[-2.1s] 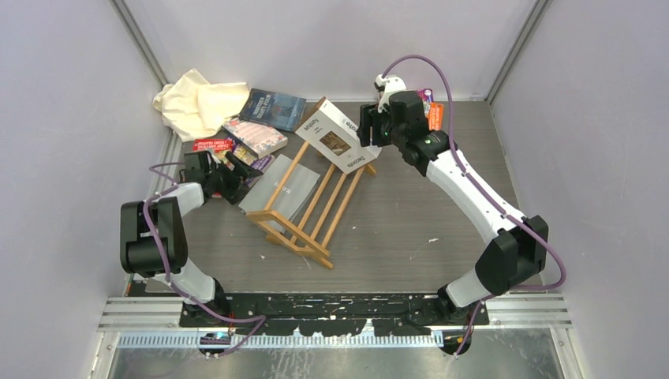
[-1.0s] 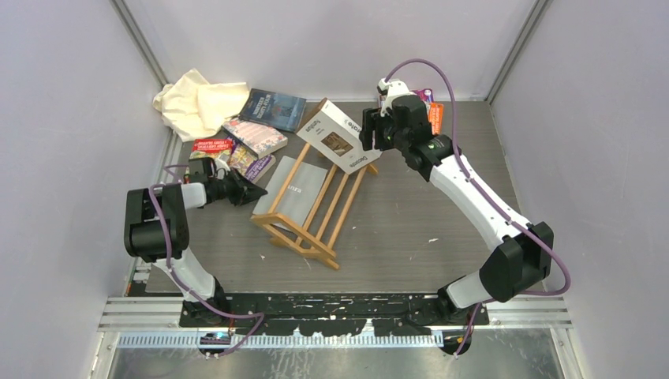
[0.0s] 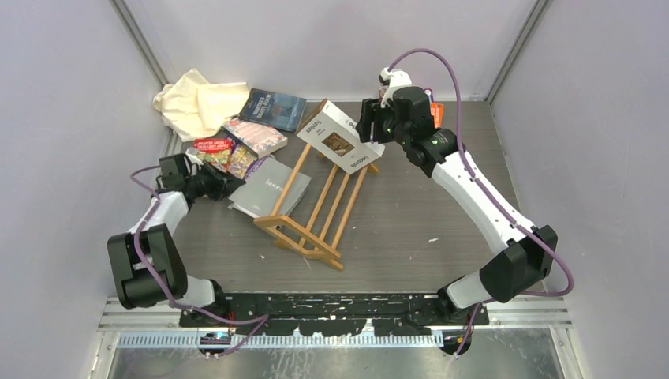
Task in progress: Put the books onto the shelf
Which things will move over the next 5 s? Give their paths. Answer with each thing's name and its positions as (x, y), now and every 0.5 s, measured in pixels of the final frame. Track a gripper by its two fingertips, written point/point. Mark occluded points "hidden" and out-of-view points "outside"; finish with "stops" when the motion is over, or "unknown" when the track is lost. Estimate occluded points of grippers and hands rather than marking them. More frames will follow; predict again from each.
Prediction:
grey book: (270, 192) (254, 189) (246, 186) (242, 191) (241, 200) (241, 201) (242, 201) (246, 197) (249, 189) (246, 182) (237, 180)
robot's left gripper: (243, 182)/(243, 182) (230, 180)/(230, 179) (219, 177)/(219, 176) (203, 160)/(203, 159) (213, 184)/(217, 170) (212, 200)/(221, 185) (213, 203)/(223, 190) (229, 196)/(230, 195) (230, 193)/(231, 193) (217, 177)/(217, 177) (209, 169)/(209, 169)
robot's right gripper: (357, 127)/(378, 124) (344, 130)/(365, 126) (326, 130)/(346, 126) (316, 128)/(335, 125) (313, 133)/(333, 129) (312, 141)/(331, 136) (311, 143)/(329, 138) (312, 145)/(330, 141) (312, 145)/(330, 140) (312, 145)/(330, 141) (308, 140)/(327, 136)

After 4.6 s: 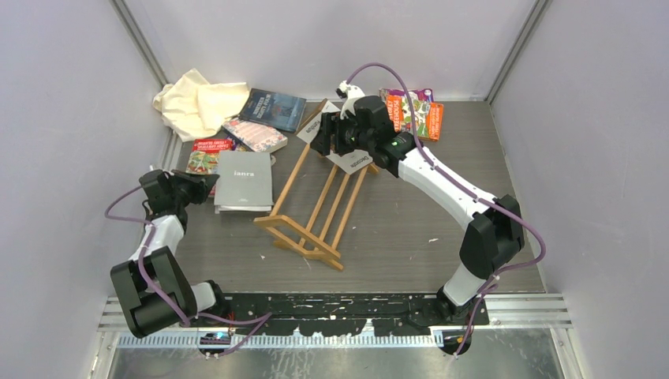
grey book: (244, 181) (235, 180) (228, 182) (225, 192) (224, 197) (224, 197) (225, 195) (228, 189) (229, 181) (226, 174) (222, 166)
robot's left gripper: (216, 176)/(216, 176) (207, 168)/(207, 167) (201, 165)/(201, 164) (201, 174)/(201, 167) (197, 195)/(202, 179) (189, 216)/(196, 197) (187, 222)/(194, 202) (199, 211)/(204, 193) (208, 193)/(208, 190) (211, 188)/(211, 187) (200, 177)/(200, 176)
robot's right gripper: (312, 145)/(330, 140) (306, 140)/(324, 135) (289, 140)/(307, 134) (269, 149)/(288, 144) (255, 161)/(273, 156) (242, 162)/(261, 156) (244, 170)/(263, 164) (246, 172)/(265, 166) (248, 173)/(266, 166) stops

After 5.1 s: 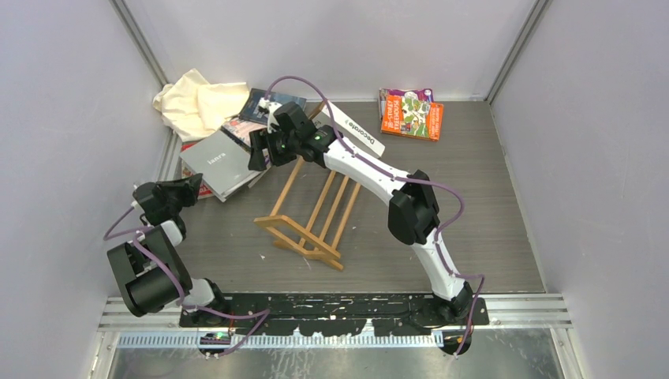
grey book: (221, 164) (221, 163) (224, 173) (228, 185) (228, 186) (229, 186) (232, 185) (235, 184) (236, 180) (234, 172) (231, 166)
robot's left gripper: (199, 176)/(199, 175) (198, 172)/(197, 171) (198, 168)/(198, 167) (203, 186)/(199, 171) (202, 209)/(203, 188) (206, 217)/(208, 196) (207, 197)/(207, 179) (214, 189)/(213, 178) (217, 188)/(216, 180) (216, 183)/(214, 175) (213, 177)/(210, 170)

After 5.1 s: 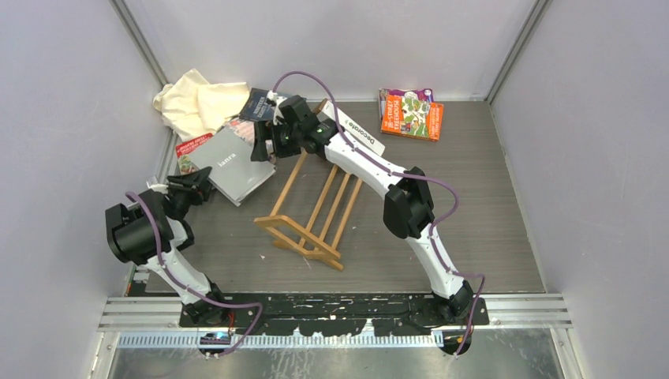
grey book: (231, 165) (229, 158) (228, 152) (228, 146) (234, 142) (242, 139) (250, 139) (259, 139) (275, 144) (298, 143) (312, 147)
robot's left gripper: (213, 176)/(210, 169) (208, 166)/(204, 159) (210, 163)/(206, 156) (210, 158)/(205, 151) (216, 149)/(211, 143) (218, 145)/(212, 140) (219, 144)/(212, 138) (227, 152)/(220, 144) (231, 165)/(225, 154) (222, 166)/(224, 151) (224, 171)/(230, 156)
robot's right gripper: (252, 159)/(274, 154) (254, 157)/(276, 151) (253, 154)/(276, 149) (247, 151)/(269, 148) (242, 144)/(263, 143) (252, 142)/(261, 141) (256, 140)/(263, 140) (270, 140)/(278, 139) (286, 146)/(295, 143) (307, 150)/(315, 144) (318, 151)/(326, 144)

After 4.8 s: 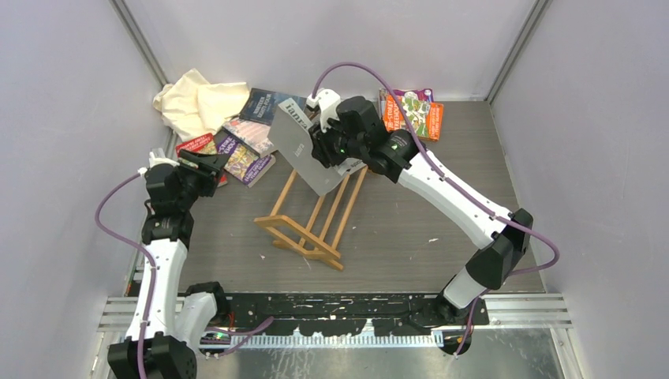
grey book: (307, 147) (321, 148) (321, 147) (323, 146) (325, 145) (327, 144) stops
robot's left gripper: (222, 170)/(227, 155) (231, 169)/(238, 155) (242, 161)/(250, 148) (251, 159)/(260, 147) (258, 160)/(267, 149) (263, 159)/(272, 149) (264, 159)/(273, 149) (264, 152)/(273, 141) (267, 149)/(277, 138) (272, 143)/(282, 132) (251, 168)/(264, 154)
robot's right gripper: (314, 153)/(322, 146) (325, 154)/(332, 148) (327, 153)/(334, 147) (328, 155)/(336, 149) (332, 154)/(339, 148) (337, 161)/(351, 151) (338, 159)/(355, 148) (338, 138)/(358, 127) (349, 126)/(373, 115) (356, 127)/(379, 116) (360, 121)/(384, 111)

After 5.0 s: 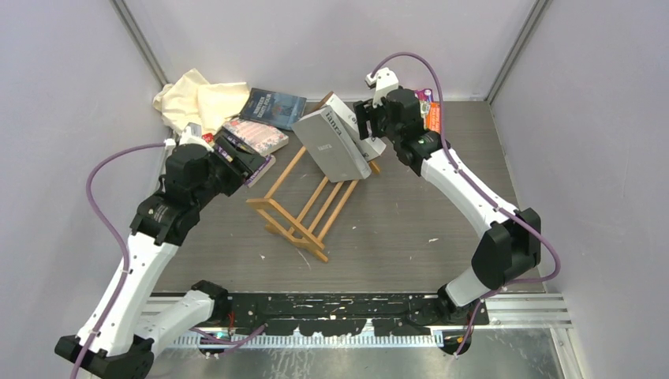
grey book: (331, 143) (331, 143) (331, 143) (331, 143) (332, 144) (337, 144) (347, 144) (352, 141) (353, 137) stops
wooden book rack: (313, 188) (313, 188) (313, 188) (313, 188) (313, 188) (317, 186) (324, 179) (326, 171) (327, 165) stops
white Decorate book: (346, 132) (346, 132) (346, 132) (346, 132) (347, 132) (354, 132) (367, 132) (373, 131) (373, 127) stops
robot's left gripper: (249, 172)/(263, 158) (248, 219)/(259, 199) (252, 217)/(256, 194) (265, 213)/(267, 190) (268, 207)/(268, 191) (271, 202)/(271, 187) (276, 193)/(277, 178) (270, 178)/(272, 163) (268, 168)/(271, 152) (267, 161)/(272, 144) (267, 162)/(274, 143)
robot's right gripper: (360, 121)/(385, 111) (364, 125)/(390, 116) (364, 124)/(390, 115) (361, 122)/(387, 113) (361, 120)/(387, 111) (362, 119)/(387, 110) (367, 111)/(394, 103) (372, 110)/(399, 103) (376, 112)/(404, 105) (373, 130)/(398, 122) (362, 144)/(385, 136)

